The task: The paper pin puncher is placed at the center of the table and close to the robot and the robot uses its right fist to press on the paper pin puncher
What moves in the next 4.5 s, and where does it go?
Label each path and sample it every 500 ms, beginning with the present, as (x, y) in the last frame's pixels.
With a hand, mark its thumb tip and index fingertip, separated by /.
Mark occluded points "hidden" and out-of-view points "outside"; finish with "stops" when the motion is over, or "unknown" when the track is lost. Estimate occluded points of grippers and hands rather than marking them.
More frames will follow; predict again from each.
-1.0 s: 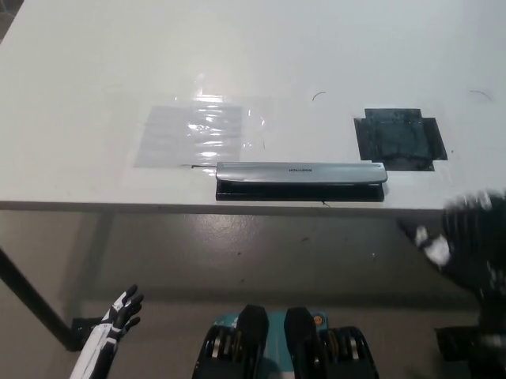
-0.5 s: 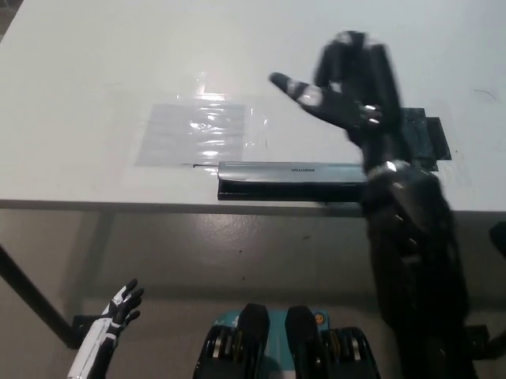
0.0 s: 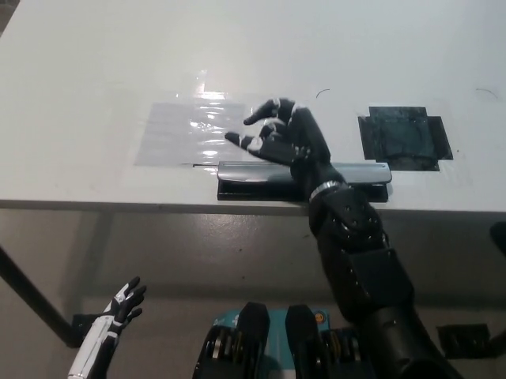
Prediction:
right robot hand: (226, 136)/(245, 122) (229, 147)/(247, 133) (232, 148)/(251, 138) (233, 153)/(257, 149) (252, 127)/(277, 126) (323, 112)/(361, 118) (412, 261)/(456, 202) (398, 371)/(444, 295) (384, 367)/(428, 296) (382, 366)/(425, 295)

